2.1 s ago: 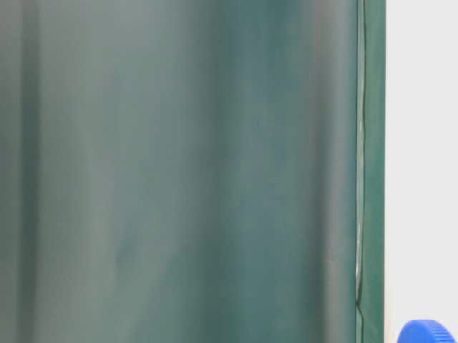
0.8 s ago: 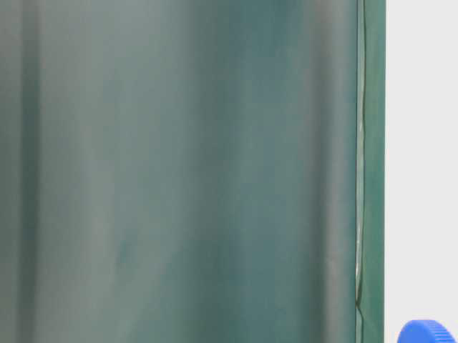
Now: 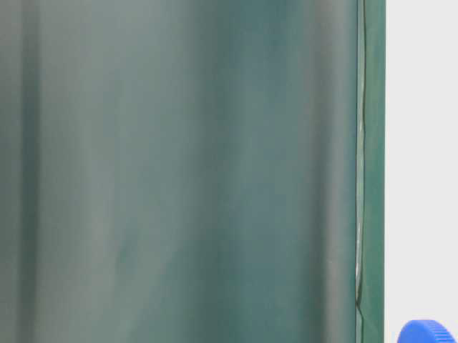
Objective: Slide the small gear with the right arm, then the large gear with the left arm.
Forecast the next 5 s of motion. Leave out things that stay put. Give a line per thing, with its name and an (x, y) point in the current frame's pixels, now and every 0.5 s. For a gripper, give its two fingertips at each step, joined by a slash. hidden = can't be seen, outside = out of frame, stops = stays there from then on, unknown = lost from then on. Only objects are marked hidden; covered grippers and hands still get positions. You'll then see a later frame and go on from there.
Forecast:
small blue gear: hidden hidden hidden hidden hidden (426, 174) (429, 224) (433, 274) (430, 235) (426, 173) hidden
right gripper: outside outside outside outside outside (403, 179)/(401, 177) (407, 231)/(405, 228) (411, 283)/(409, 280) (409, 240)/(406, 237) (404, 173)/(402, 170) outside

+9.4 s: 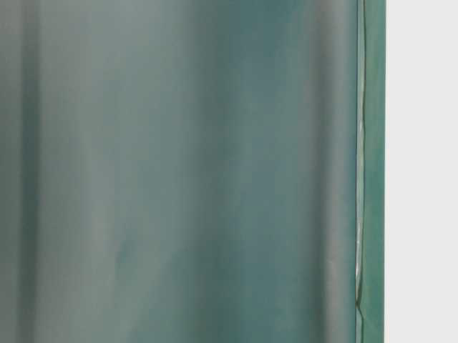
large blue gear: hidden hidden hidden hidden (422, 342) (424, 339) (420, 154) (427, 57) (428, 54) (428, 64) (425, 203)
left gripper: outside outside outside outside outside outside (396, 150)/(397, 155) (406, 47)/(407, 52) (406, 45)/(407, 50) (407, 56)/(408, 61) (402, 186)/(403, 191)

